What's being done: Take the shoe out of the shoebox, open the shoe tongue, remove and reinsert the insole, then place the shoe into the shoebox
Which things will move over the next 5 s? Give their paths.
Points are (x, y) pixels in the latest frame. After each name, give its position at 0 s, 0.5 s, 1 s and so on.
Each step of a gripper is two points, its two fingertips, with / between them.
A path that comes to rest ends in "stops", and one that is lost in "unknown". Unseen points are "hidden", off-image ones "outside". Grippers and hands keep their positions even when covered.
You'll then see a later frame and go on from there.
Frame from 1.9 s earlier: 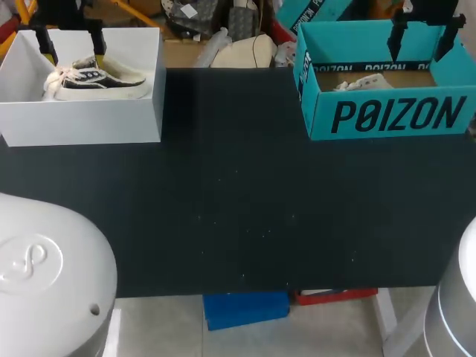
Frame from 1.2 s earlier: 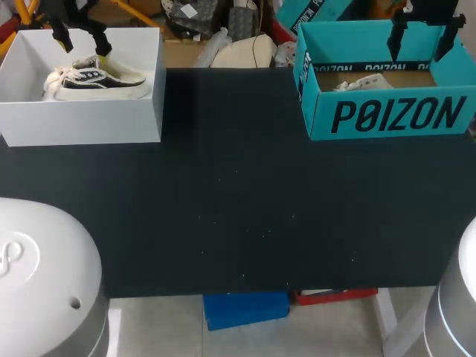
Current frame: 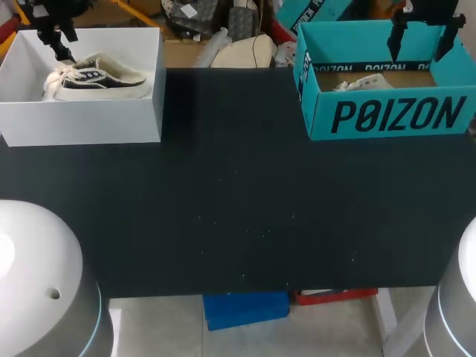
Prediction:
black and white canvas sneaker: (97, 83) (97, 83) (97, 83) (97, 83) (97, 83) (97, 83) (95, 78) (88, 60) (97, 30) (116, 21) (141, 67)
robot's left gripper: (74, 42)/(73, 62) (88, 49)/(89, 65) (92, 63)/(92, 76) (94, 71)/(94, 82) (98, 80)/(98, 89) (100, 86)/(99, 94) (101, 86)/(101, 87) (94, 60)/(94, 61) (100, 29)/(100, 30) (121, 22)/(121, 22) (145, 75)/(145, 76)

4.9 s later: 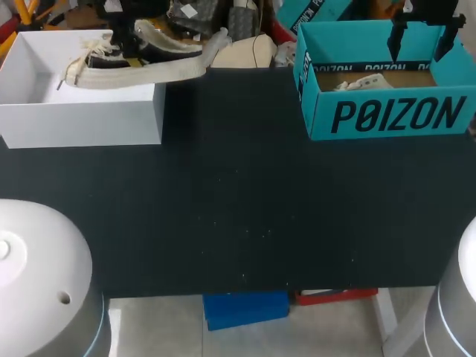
black and white canvas sneaker: (135, 60) (166, 95) (194, 125) (215, 143) (224, 160) (231, 177) (235, 184) stops
robot's left gripper: (139, 66)/(139, 66) (172, 97)/(172, 98) (202, 125)/(202, 126) (222, 144)/(222, 145) (237, 160)/(237, 161) (242, 178)/(242, 178) (248, 186)/(247, 190) (253, 143)/(247, 169) (223, 115)/(221, 145) (214, 116)/(212, 146) (201, 120)/(201, 150)

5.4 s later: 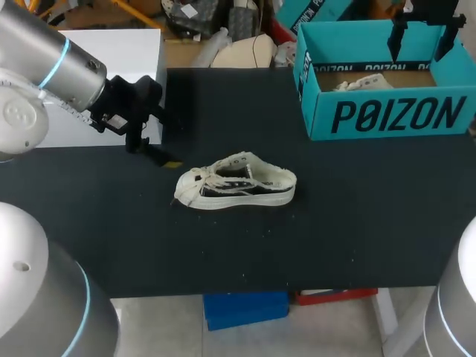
robot's right gripper: (394, 58)/(432, 57) (359, 73)/(394, 65) (352, 113)/(376, 90) (330, 135)/(337, 104) (334, 136)/(328, 104) (304, 161)/(301, 129) (293, 172)/(291, 142) (292, 179)/(292, 149) (289, 186)/(290, 158) (286, 193)/(287, 165) (277, 196)/(279, 169)

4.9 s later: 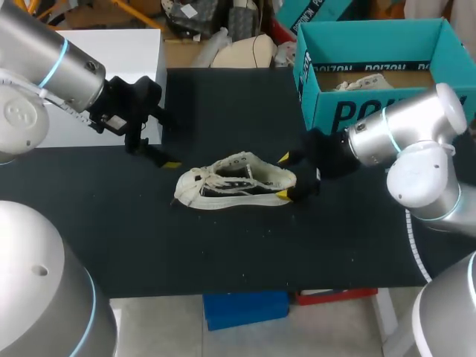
robot's left gripper: (182, 128)/(182, 159) (182, 128)/(182, 159) (182, 128)/(182, 159) (182, 127)/(182, 158) (193, 130)/(206, 157) (195, 126)/(210, 152) (195, 127)/(224, 146) (191, 132)/(230, 140) (212, 144)/(251, 148) (228, 157)/(264, 164) (229, 166)/(255, 174)
robot's right gripper: (278, 196)/(280, 168) (275, 200)/(277, 173) (272, 203)/(273, 176) stops

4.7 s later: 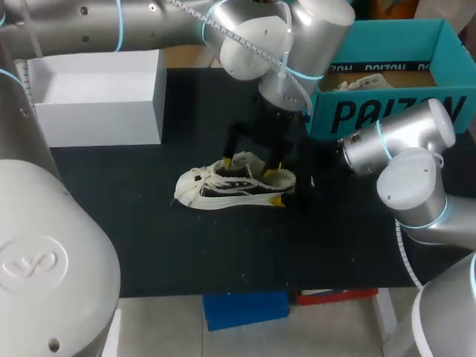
robot's left gripper: (230, 162)/(262, 170) (230, 169)/(248, 176) (239, 169)/(240, 169) (229, 160)/(230, 160) (204, 166)/(204, 166) (172, 162)/(197, 166) (155, 172)/(189, 177) (170, 160)/(206, 166) (219, 150)/(231, 154) (232, 153)/(232, 153) (232, 161)/(232, 161)

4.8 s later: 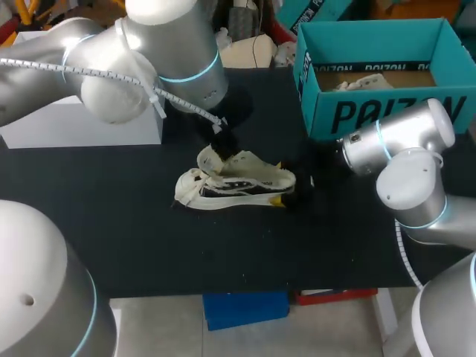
robot's left gripper: (232, 158)/(232, 158) (236, 158)/(236, 158) (239, 159)/(239, 159) (241, 158)/(241, 158) (244, 166)/(244, 166) (247, 175)/(247, 175) (247, 182)/(247, 182) (246, 183)/(246, 183) (248, 193)/(248, 193) (249, 196)/(249, 196) (246, 187)/(248, 198)

